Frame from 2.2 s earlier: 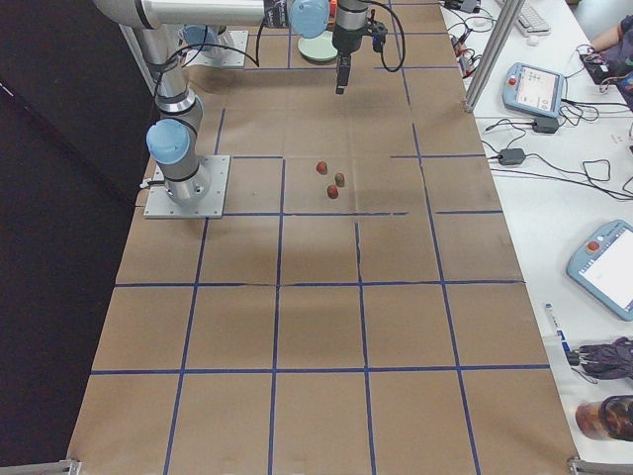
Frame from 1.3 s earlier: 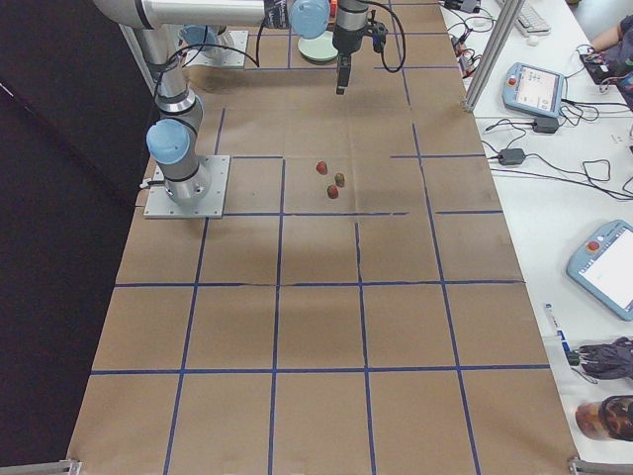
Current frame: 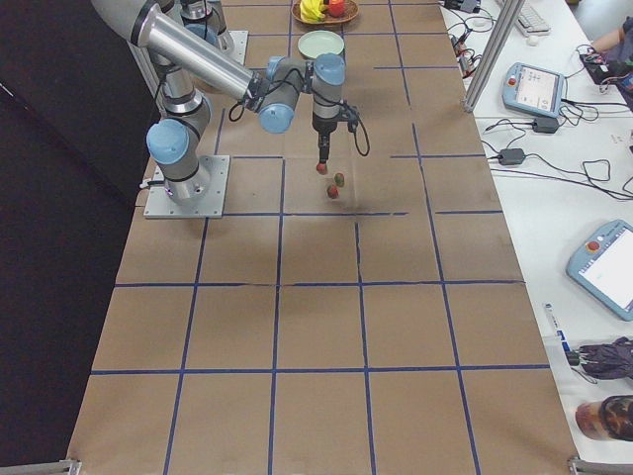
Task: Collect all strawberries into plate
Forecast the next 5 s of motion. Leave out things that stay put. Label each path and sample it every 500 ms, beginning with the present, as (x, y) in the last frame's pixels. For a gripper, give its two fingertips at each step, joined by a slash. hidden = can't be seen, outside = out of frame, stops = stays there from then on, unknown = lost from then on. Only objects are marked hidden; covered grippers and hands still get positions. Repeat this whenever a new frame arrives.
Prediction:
red strawberry: (321, 167) (321, 167) (321, 167) (326, 158) (334, 144) (341, 130) (345, 113) (350, 97) (358, 97) hidden hidden
robot's left gripper: outside/(329, 6) outside/(328, 9) outside/(328, 9) outside/(329, 9) outside/(329, 9) outside/(329, 9) outside/(329, 8) outside/(329, 7) outside/(329, 8) (336, 4)/(334, 16) (355, 27)/(354, 38)
robot's right gripper: (322, 143)/(322, 163) (322, 150)/(323, 170) (322, 156)/(322, 174) (320, 161)/(320, 173) (324, 161)/(324, 168) (339, 135)/(339, 142) (347, 100)/(346, 106) (349, 95)/(348, 101) (352, 86)/(349, 101) (355, 96)/(354, 114) (352, 128)/(354, 148)

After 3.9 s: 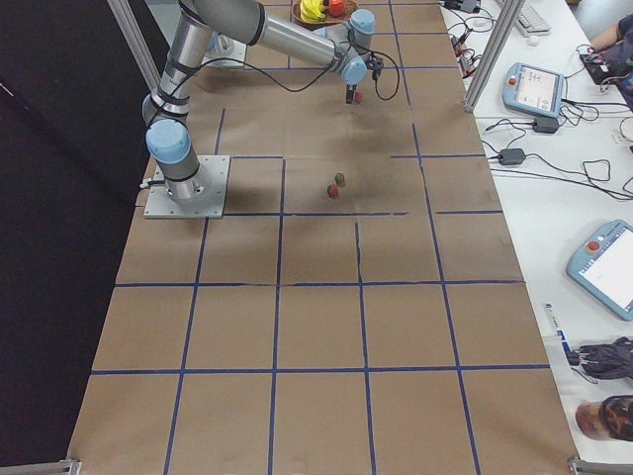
red strawberry: (358, 97) hidden hidden hidden (373, 102) (374, 102) (374, 102) (375, 102) hidden hidden hidden
strawberry with green top: (339, 179) (339, 179) (339, 179) (339, 179) (339, 179) (341, 178) (343, 178) (347, 173) (356, 162) (352, 137) (350, 116)
robot's left gripper: outside/(329, 8) (334, 2)/(332, 13) (350, 21)/(349, 32) (376, 51)/(375, 62) (387, 78)/(385, 89) (382, 89)/(380, 100) (383, 94)/(382, 104) (382, 98)/(382, 105) (382, 91)/(381, 96) (359, 53)/(357, 59) (336, 47)/(333, 52)
robot's right gripper: (351, 89)/(348, 102) (355, 90)/(353, 109) (352, 122)/(353, 142) (353, 150)/(357, 171) (337, 166)/(340, 187) (334, 171)/(336, 188) (337, 176)/(338, 184) (345, 172)/(346, 180) (352, 160)/(354, 167) (349, 132)/(349, 139) (345, 112)/(345, 118)

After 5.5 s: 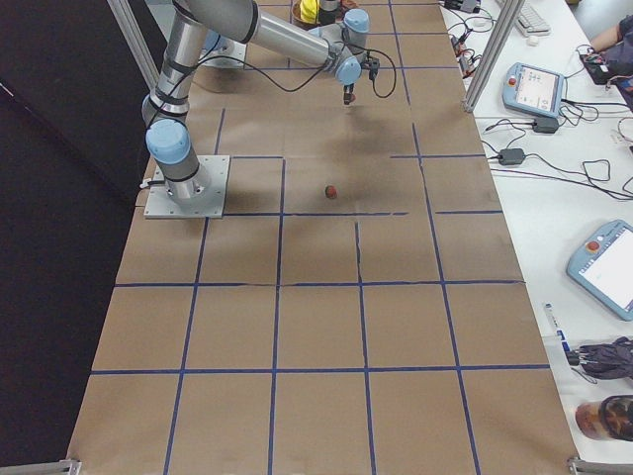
strawberry with green top: (349, 98) (350, 101) hidden hidden hidden hidden hidden (352, 96) (350, 83) (349, 70) hidden
red strawberry: (330, 192) (330, 192) (330, 192) (330, 192) (330, 192) (330, 193) (330, 194) (333, 192) (340, 186) (347, 179) (346, 151)
robot's left gripper: (333, 46)/(330, 53) (334, 39)/(329, 51) (335, 37)/(330, 49) (341, 40)/(336, 51) (348, 59)/(347, 70) (360, 81)/(360, 92) (360, 93)/(360, 103) (359, 97)/(359, 106) (360, 99)/(360, 103) (357, 68)/(355, 73) (336, 47)/(334, 52)
robot's right gripper: (348, 98)/(347, 104) (349, 97)/(347, 104) (354, 86)/(351, 102) (357, 102)/(357, 119) (339, 143)/(340, 163) (325, 178)/(326, 199) (323, 184)/(324, 204) (328, 186)/(329, 200) (332, 189)/(332, 196) (346, 175)/(347, 183) (348, 128)/(347, 135)

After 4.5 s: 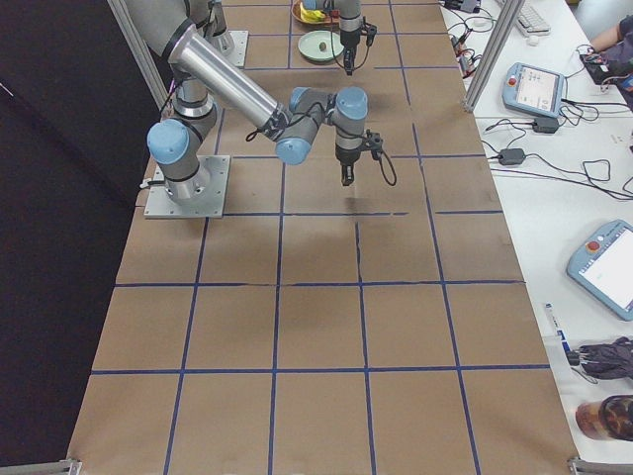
red strawberry: (347, 180) (346, 152) (346, 123) (345, 98) (346, 100) (347, 101) (347, 101) (347, 101) (347, 101) hidden hidden
robot's left gripper: (357, 69)/(355, 74) (337, 47)/(334, 52) (331, 43)/(328, 48) (332, 36)/(327, 49) (337, 41)/(332, 53) (342, 48)/(340, 60) (351, 69)/(349, 81) (357, 91)/(354, 104) (355, 96)/(353, 106) (356, 95)/(354, 100) (346, 56)/(344, 61)
robot's right gripper: (346, 176)/(346, 183) (348, 129)/(348, 136) (346, 100)/(345, 106) (345, 96)/(344, 101) (348, 93)/(346, 102) (359, 79)/(355, 97) (351, 79)/(349, 97) (323, 68)/(322, 88) (319, 71)/(317, 91) stops

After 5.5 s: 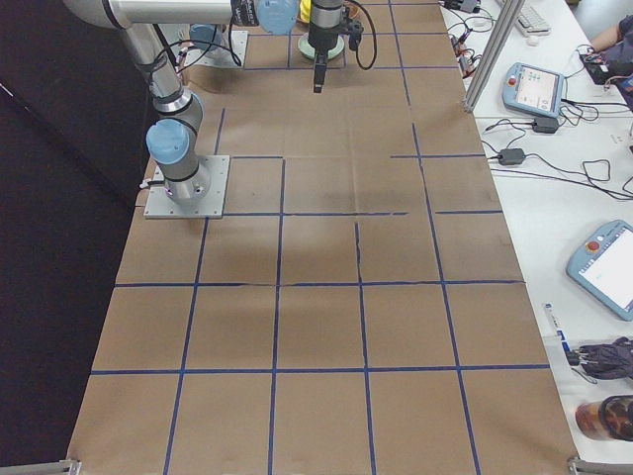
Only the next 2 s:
robot's left gripper: (329, 45)/(327, 50) (326, 53)/(325, 58) (330, 48)/(326, 58) (333, 28)/(329, 40) outside/(326, 7)

